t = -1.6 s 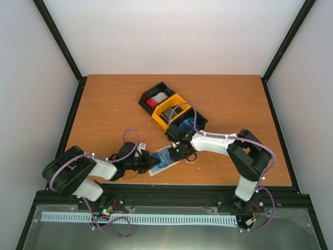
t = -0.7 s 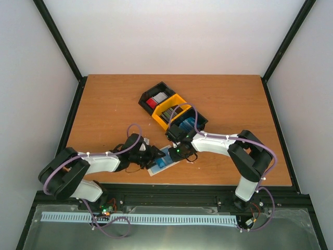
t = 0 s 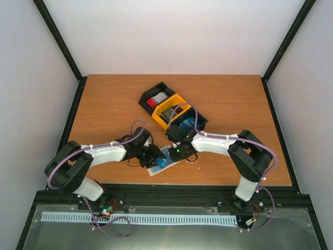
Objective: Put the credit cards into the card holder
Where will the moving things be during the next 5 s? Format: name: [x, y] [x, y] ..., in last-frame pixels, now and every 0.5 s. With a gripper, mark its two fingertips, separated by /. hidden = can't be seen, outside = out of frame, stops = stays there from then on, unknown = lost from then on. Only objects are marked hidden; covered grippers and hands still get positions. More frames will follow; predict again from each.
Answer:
blue credit card: [161, 162] [161, 161] [161, 160] [163, 159] [164, 158] stops
robot's left gripper: [159, 164]/[166, 158] [161, 162]/[169, 156] [157, 163]/[163, 159] [160, 160]/[163, 158] [161, 158]/[166, 155] [160, 158]/[164, 156] [162, 158]/[163, 158] [161, 159]/[164, 158] [154, 164]/[158, 161] [140, 165]/[148, 161] [131, 144]/[142, 136]
robot's right gripper: [173, 158]/[177, 157] [173, 158]/[177, 157] [172, 158]/[176, 157] [173, 158]/[176, 157] [172, 158]/[176, 157] [172, 158]/[176, 157] [172, 158]/[175, 157] [172, 158]/[175, 157] [172, 157]/[175, 157] [177, 155]/[181, 154] [180, 113]/[187, 111]

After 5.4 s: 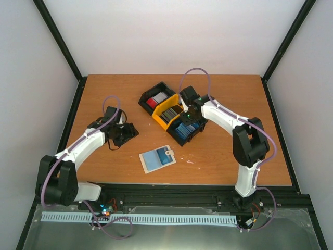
robot's right gripper: [185, 121]/[192, 118] [189, 123]/[195, 120] [189, 125]/[195, 122] [191, 122]/[195, 120] [196, 118]/[199, 116] [198, 118]/[200, 117] [196, 119]/[201, 116] [198, 118]/[202, 115] [197, 117]/[201, 114] [197, 115]/[201, 112] [197, 118]/[202, 115]

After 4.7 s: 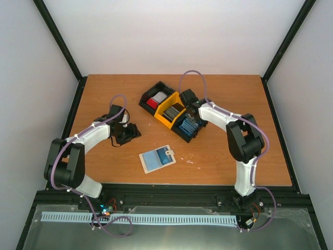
row of black and yellow card bins: [174, 111] [174, 110] [174, 110] [174, 110] [174, 110] [175, 110] [175, 109] [176, 109] [177, 108] [179, 107] [180, 106]
robot's right gripper: [197, 116]/[201, 112] [197, 119]/[201, 116] [192, 120]/[197, 116] [190, 121]/[197, 117] [192, 121]/[199, 117] [193, 120]/[200, 117] [195, 119]/[201, 116] [197, 117]/[202, 115] [199, 113]/[203, 111] [202, 112]/[204, 111] [206, 106]/[207, 105]

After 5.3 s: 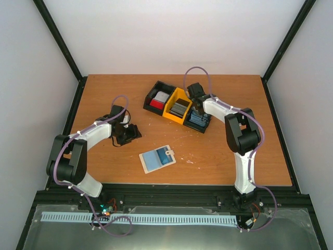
blue credit card: hidden hidden hidden hidden hidden [166, 142] [162, 150] [162, 157] [159, 159] stops
robot's left gripper: [131, 140]/[141, 135] [131, 140]/[141, 135] [131, 140]/[141, 135] [131, 140]/[141, 135] [132, 139]/[143, 133] [136, 159]/[145, 153] [139, 166]/[145, 161] [140, 165]/[144, 162] [141, 165]/[144, 162] [139, 164]/[142, 162] [137, 164]/[140, 162]
robot's right gripper: [204, 107]/[206, 105] [204, 108]/[207, 105] [204, 109]/[207, 107] [205, 109]/[205, 109] [201, 105]/[202, 105] [165, 143]/[166, 143] [162, 151]/[162, 151] [163, 158]/[164, 158] [160, 159]/[160, 159] [159, 159]/[159, 159] [158, 157]/[158, 157]

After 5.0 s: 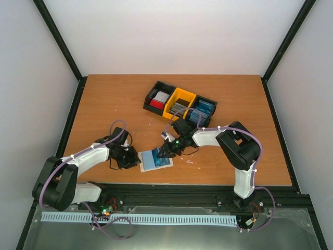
robot's right gripper: [157, 157]/[158, 157] [159, 158]/[159, 158] [161, 157]/[161, 157] [159, 156]/[160, 156] [159, 158]/[159, 158] [157, 159]/[157, 159] [159, 158]/[159, 158] [156, 158]/[157, 158] [156, 160]/[157, 160] [155, 158]/[157, 159] [157, 155]/[164, 156]

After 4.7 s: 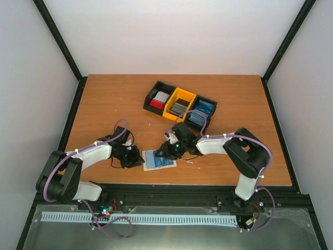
open beige card holder with blue sleeves: [159, 159] [159, 159] [159, 159] [159, 159] [159, 159] [160, 159] [161, 158] [165, 156] [166, 156] [167, 155] [168, 154]
blue credit card: [167, 158] [167, 158] [167, 158] [167, 158] [167, 158] [168, 157] [170, 156] [172, 154] [173, 153] [174, 153] hidden
robot's right gripper: [155, 156]/[160, 157] [158, 155]/[165, 155] [154, 159]/[162, 159] [150, 159]/[158, 159] [146, 155]/[157, 153] [147, 162]/[159, 157] [146, 163]/[160, 156] [152, 160]/[164, 154] [154, 159]/[166, 153] [154, 160]/[166, 154] [157, 160]/[167, 155]

